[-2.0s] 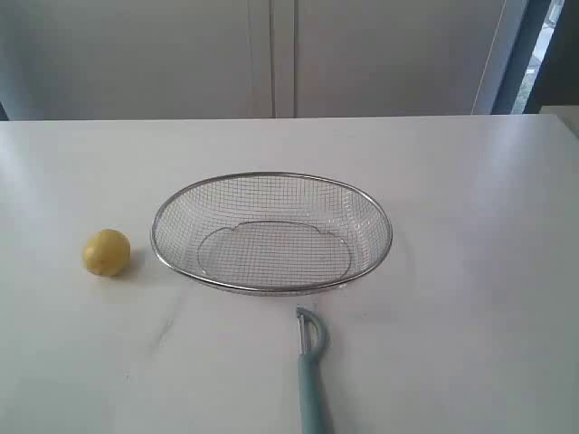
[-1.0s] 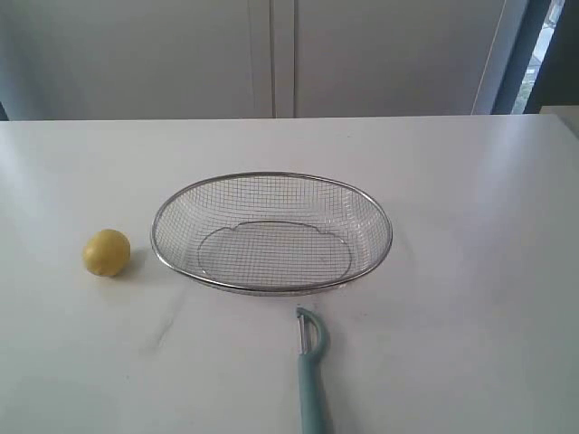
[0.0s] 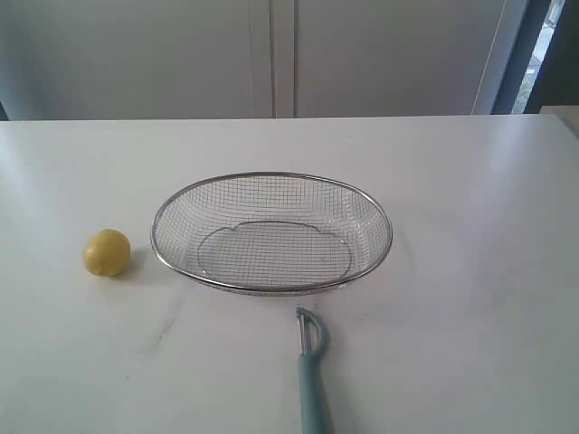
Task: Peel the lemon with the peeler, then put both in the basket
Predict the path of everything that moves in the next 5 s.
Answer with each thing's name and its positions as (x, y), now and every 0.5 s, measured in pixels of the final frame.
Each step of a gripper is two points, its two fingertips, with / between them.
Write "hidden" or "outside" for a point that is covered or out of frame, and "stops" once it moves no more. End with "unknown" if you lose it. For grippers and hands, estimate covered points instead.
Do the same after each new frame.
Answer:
robot's right gripper: outside outside outside outside outside outside outside outside outside (470, 297)/(470, 297) (392, 327)/(392, 327)

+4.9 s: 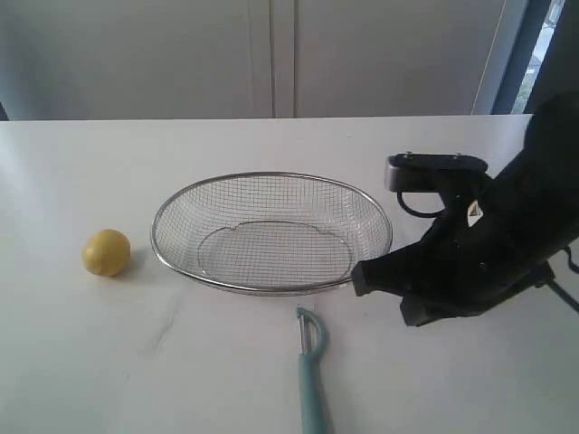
teal peeler: (312, 375) (312, 375) (312, 375) (312, 375) (312, 375) (312, 375) (314, 375) (316, 376) (319, 377) (307, 367) (328, 320)
robot's right gripper: (407, 320)/(408, 320) (333, 342)/(333, 342) (310, 384)/(310, 384) (306, 389)/(322, 388) (290, 388)/(325, 388) (293, 395)/(325, 394) (298, 396)/(323, 396) (297, 383)/(322, 381) (309, 396)/(335, 388) (292, 403)/(318, 394) (308, 349)/(333, 338)

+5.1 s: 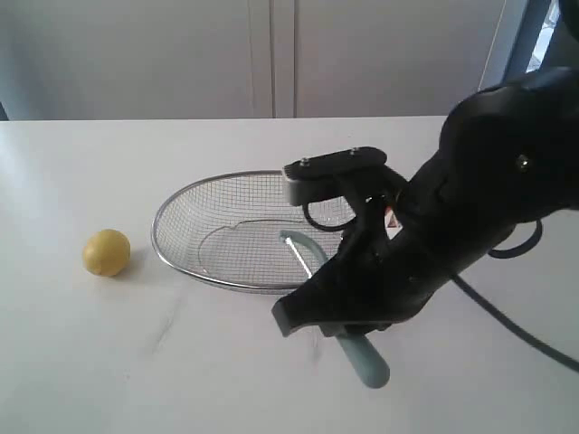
teal peeler: (334, 308) (403, 273) (458, 244) (454, 241) (453, 239) stops
robot's right gripper: (322, 328)/(346, 318) (408, 271)/(431, 266) (445, 259)/(467, 256) (441, 256)/(464, 253) (441, 255)/(463, 251) (441, 255)/(463, 251) (441, 254)/(463, 251) stops

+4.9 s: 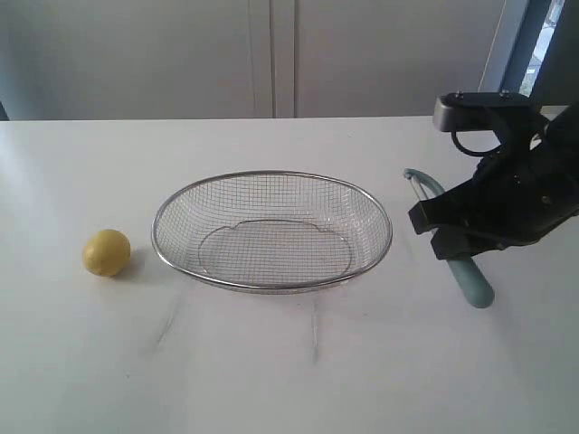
robot's left gripper: outside outside outside (28, 238)/(32, 238) (50, 230)/(54, 230) (60, 215)/(63, 215) (79, 213)/(83, 212) (84, 219)/(94, 219) (80, 230)/(132, 226) (82, 247)/(136, 245) (84, 264)/(139, 264)

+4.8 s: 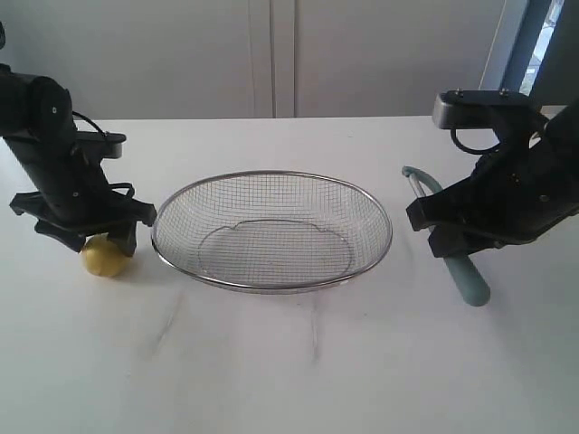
yellow lemon: (105, 254) (89, 242) (74, 229) (70, 208) (98, 176) (146, 159) (186, 163) (203, 162) (228, 170) (252, 177) (254, 170)
teal peeler: (447, 236) (446, 235) (446, 234) (444, 233) (443, 232) (441, 230) (433, 225) (411, 217) (374, 216) (337, 218) (318, 214)
robot's left gripper: (81, 251)/(137, 250) (85, 265)/(136, 265) (57, 249)/(110, 256) (55, 210)/(108, 220) (85, 176)/(133, 186) (144, 156)/(180, 166) (190, 172)/(216, 187) (206, 165)/(231, 179) (251, 184)/(271, 208) (261, 174)/(283, 192) (261, 174)/(283, 192)
robot's right gripper: (434, 251)/(456, 249) (433, 249)/(456, 247) (433, 248)/(455, 246) (431, 248)/(452, 245) (430, 247)/(452, 244) (429, 246)/(451, 243) (425, 241)/(446, 238) (404, 233)/(424, 230) (376, 228)/(395, 226) (318, 232)/(337, 231) (303, 231)/(323, 230)

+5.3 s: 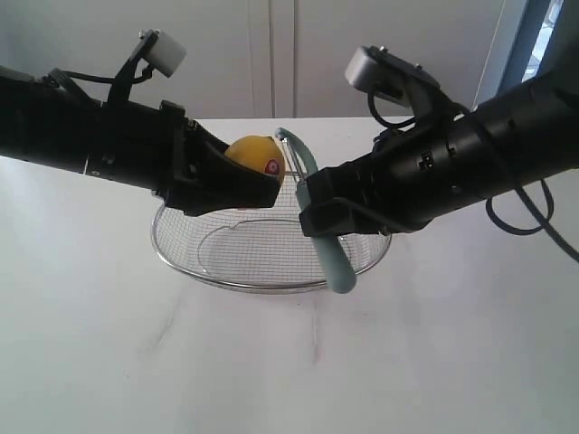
teal peeler: (317, 211) (312, 216) (308, 221) (308, 218) (314, 187) (331, 206) (322, 213) (312, 219) (311, 209) (317, 197) (317, 223)
robot's right gripper: (304, 226)/(323, 226) (313, 212)/(334, 211) (295, 254)/(314, 255) (292, 231)/(312, 232) (299, 203)/(319, 204) (317, 222)/(337, 222) (302, 254)/(322, 255) (290, 256)/(310, 258) (297, 218)/(317, 220) (312, 207)/(333, 208) (311, 244)/(332, 245)

